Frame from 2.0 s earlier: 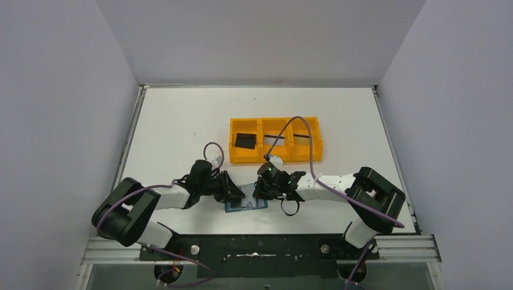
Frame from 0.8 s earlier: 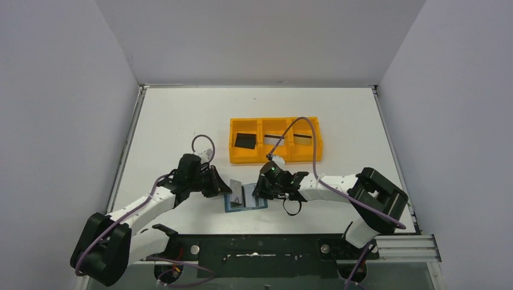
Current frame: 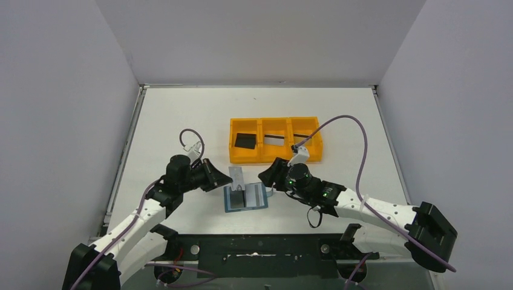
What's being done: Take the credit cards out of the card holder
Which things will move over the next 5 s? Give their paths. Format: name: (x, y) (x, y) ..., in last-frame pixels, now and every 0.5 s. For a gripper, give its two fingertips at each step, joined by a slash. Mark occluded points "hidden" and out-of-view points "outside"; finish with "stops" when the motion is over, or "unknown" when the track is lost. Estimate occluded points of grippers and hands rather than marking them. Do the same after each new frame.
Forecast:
silver credit card: (236, 179) (241, 175) (243, 173) (247, 171) (260, 161) (272, 152) (277, 145) hidden hidden hidden hidden
robot's left gripper: (232, 179)/(232, 179) (236, 175)/(236, 175) (239, 175)/(239, 175) (239, 174)/(239, 174) (232, 178)/(239, 174) (204, 164)/(220, 159) (184, 165)/(204, 161) stops
robot's right gripper: (259, 176)/(269, 178) (258, 164)/(269, 168) (247, 174)/(251, 175) (247, 172)/(247, 172) (252, 170)/(252, 170) (274, 155)/(274, 155) (277, 145)/(277, 145) (274, 143)/(274, 143) (274, 137)/(274, 137) (274, 138)/(274, 138) (274, 141)/(275, 139)

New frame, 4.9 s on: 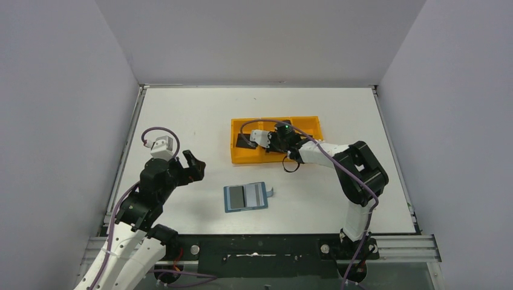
robot's left gripper: (183, 167)/(204, 163) (183, 167)/(204, 163) (184, 167)/(204, 163) (184, 168)/(205, 163) (186, 168)/(206, 164) (213, 174)/(227, 170) (225, 197)/(231, 195) (229, 203)/(233, 202) (234, 195)/(240, 194) (238, 200)/(242, 199) (238, 200)/(241, 199)
robot's right gripper: (274, 141)/(275, 139) (274, 144)/(275, 139) (274, 130)/(279, 123) (267, 138)/(277, 136) (251, 187)/(260, 188) (254, 196)/(261, 197) (254, 198)/(257, 198) (253, 197)/(258, 197) (254, 197)/(258, 198) (250, 196)/(254, 197) (248, 195)/(252, 196)

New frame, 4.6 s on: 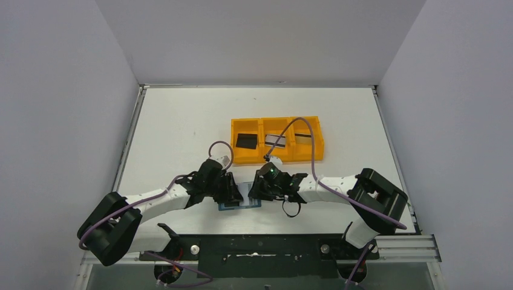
robot's left gripper: (238, 200)/(242, 199) (237, 200)/(241, 199) (234, 198)/(238, 197) (225, 198)/(232, 196) (227, 198)/(232, 196) (227, 198)/(232, 197) (229, 199)/(233, 198) (230, 200)/(234, 199) (225, 199)/(227, 199) (214, 194)/(216, 194) (206, 196)/(212, 192)
robot's right gripper: (249, 196)/(253, 197) (247, 195)/(250, 195) (241, 190)/(244, 191) (248, 193)/(253, 194) (248, 194)/(253, 195) (248, 194)/(255, 195) (246, 195)/(251, 195) (241, 193)/(246, 194) (231, 189)/(236, 190) (224, 191)/(229, 192) (219, 194)/(227, 194)

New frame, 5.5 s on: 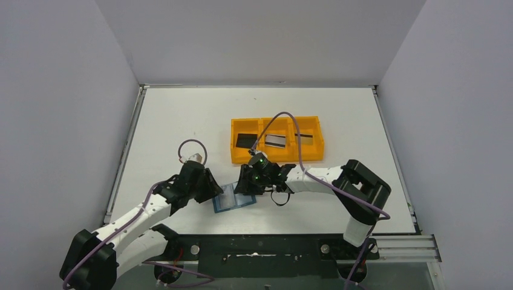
silver credit card: (227, 197) (229, 196) (232, 195) (240, 195) (247, 195) (245, 195) (245, 195) (245, 195) (245, 195) (248, 192) (258, 185)
robot's left gripper: (216, 194)/(222, 191) (219, 198)/(223, 196) (223, 197)/(223, 197) (228, 194)/(228, 194) (229, 194)/(229, 194) (226, 195)/(230, 193) (237, 187)/(240, 186) (238, 198)/(239, 198) (239, 198)/(239, 198) (237, 198)/(238, 198) (233, 193)/(236, 192)
robot's right gripper: (235, 193)/(241, 194) (233, 194)/(238, 195) (237, 196)/(237, 196) (248, 198)/(248, 198) (249, 195)/(253, 197) (248, 191)/(252, 193) (248, 191)/(252, 193) (247, 192)/(250, 193) (248, 194)/(249, 194) (249, 194)/(249, 194) (259, 187)/(259, 187)

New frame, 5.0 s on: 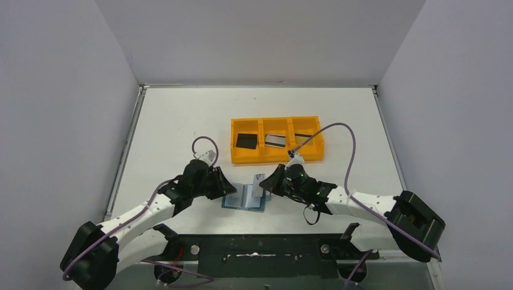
silver credit card: (258, 185) (276, 157) hidden hidden hidden hidden hidden hidden (277, 142) stops
robot's left gripper: (233, 191)/(236, 190) (205, 162)/(221, 160) (185, 168)/(206, 164) (179, 169)/(201, 165) (178, 170)/(200, 165) (179, 170)/(201, 165) stops
robot's right gripper: (260, 185)/(260, 185) (281, 157)/(281, 157) (281, 150)/(281, 150) (279, 138)/(279, 138) (275, 140)/(275, 140) (277, 137)/(277, 137) (275, 137)/(275, 137) (274, 141)/(275, 137) (277, 140)/(279, 135) (262, 147)/(269, 146) (237, 182)/(246, 181)

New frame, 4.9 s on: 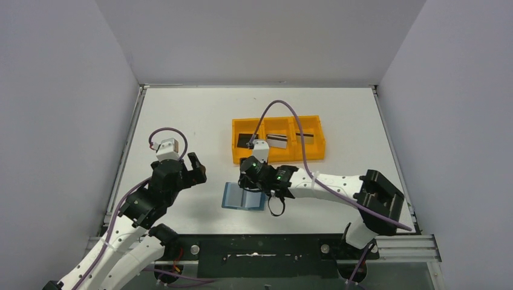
robot's left gripper: (181, 172)/(204, 167) (180, 172)/(202, 166) (179, 172)/(201, 166) (179, 172)/(201, 166) (198, 175)/(218, 169) (233, 192)/(244, 187) (237, 195)/(246, 191) (239, 195)/(248, 192) (245, 198)/(251, 196) (257, 197)/(263, 196) (250, 192)/(257, 191)
robot's right gripper: (240, 179)/(249, 178) (232, 191)/(244, 190) (227, 194)/(241, 192) (232, 193)/(238, 192) (239, 190)/(242, 190) (242, 192)/(244, 192) (244, 191)/(246, 192) (244, 190)/(247, 191) (244, 185)/(249, 188) (262, 180)/(272, 185) (266, 177)/(275, 181)

